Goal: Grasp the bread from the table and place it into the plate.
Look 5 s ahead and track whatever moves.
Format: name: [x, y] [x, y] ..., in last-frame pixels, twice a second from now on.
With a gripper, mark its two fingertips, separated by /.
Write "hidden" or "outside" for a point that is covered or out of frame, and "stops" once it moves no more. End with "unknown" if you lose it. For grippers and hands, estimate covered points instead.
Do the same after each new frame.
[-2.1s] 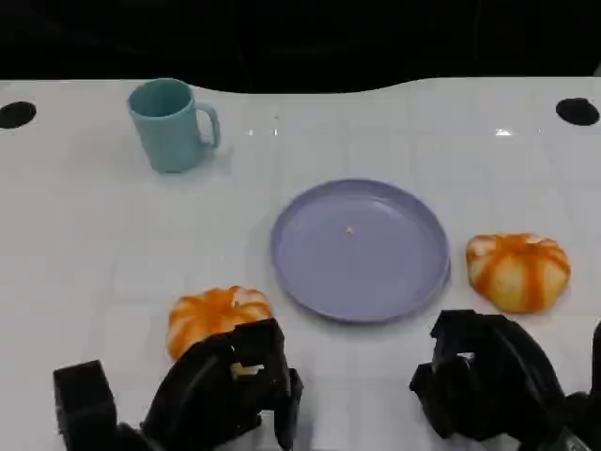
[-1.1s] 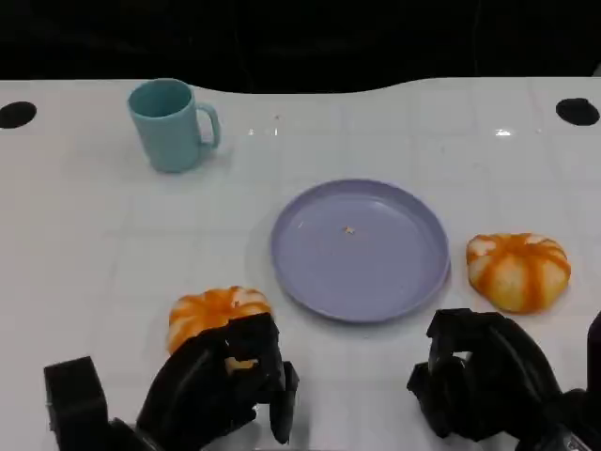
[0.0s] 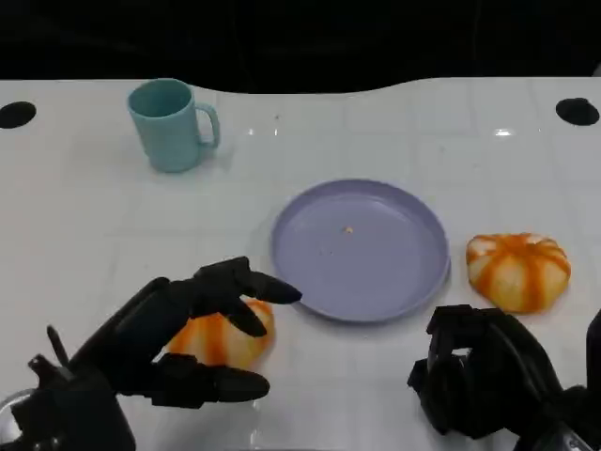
orange-striped bread roll: [221, 330] [221, 330] [221, 330] [221, 331] [221, 332] [221, 332] [221, 331] [223, 330] [222, 327] [221, 317] [216, 309]
left gripper: [267, 386]/[299, 296] [255, 395]/[284, 280] [243, 389]/[280, 271] [227, 388]/[276, 284] [211, 386]/[270, 296] [205, 382]/[257, 299] [205, 375]/[250, 297] [207, 370]/[247, 299] [208, 365]/[246, 301] [210, 357]/[243, 297] [210, 351]/[238, 289]

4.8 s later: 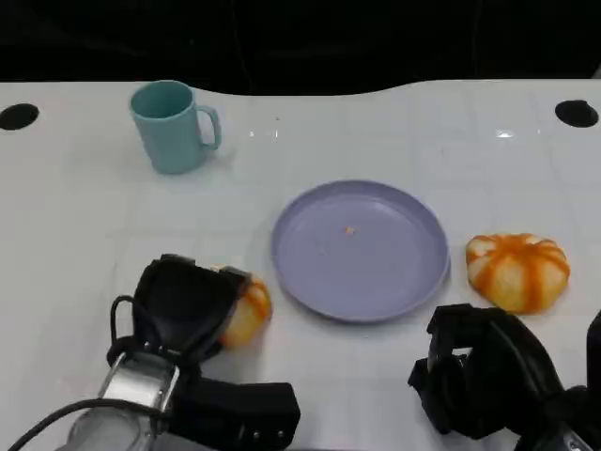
orange-striped bread roll: [219, 307] [211, 311] [203, 282] [231, 248] [259, 214] [300, 195] [328, 209] [332, 223] [331, 236] [331, 243] [331, 245]
left gripper: [213, 350]/[240, 291] [205, 352]/[234, 287] [195, 326]/[225, 257] [222, 294]/[254, 225] [249, 261]/[283, 192] [286, 241]/[323, 172] [314, 253]/[353, 187] [314, 267]/[357, 195] [315, 282]/[360, 192] [318, 293]/[364, 190] [323, 301]/[363, 192]

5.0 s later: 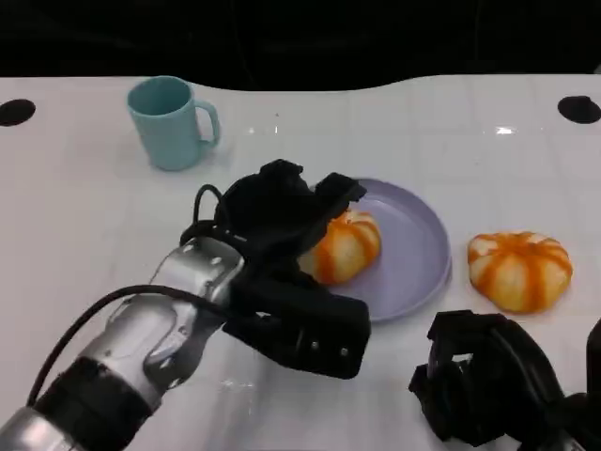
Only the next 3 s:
left gripper: [323, 301]/[363, 192] [330, 310]/[356, 216] [312, 320]/[328, 273] [297, 346]/[295, 354] [283, 369]/[268, 423] [282, 381]/[272, 442] [286, 384]/[275, 447]

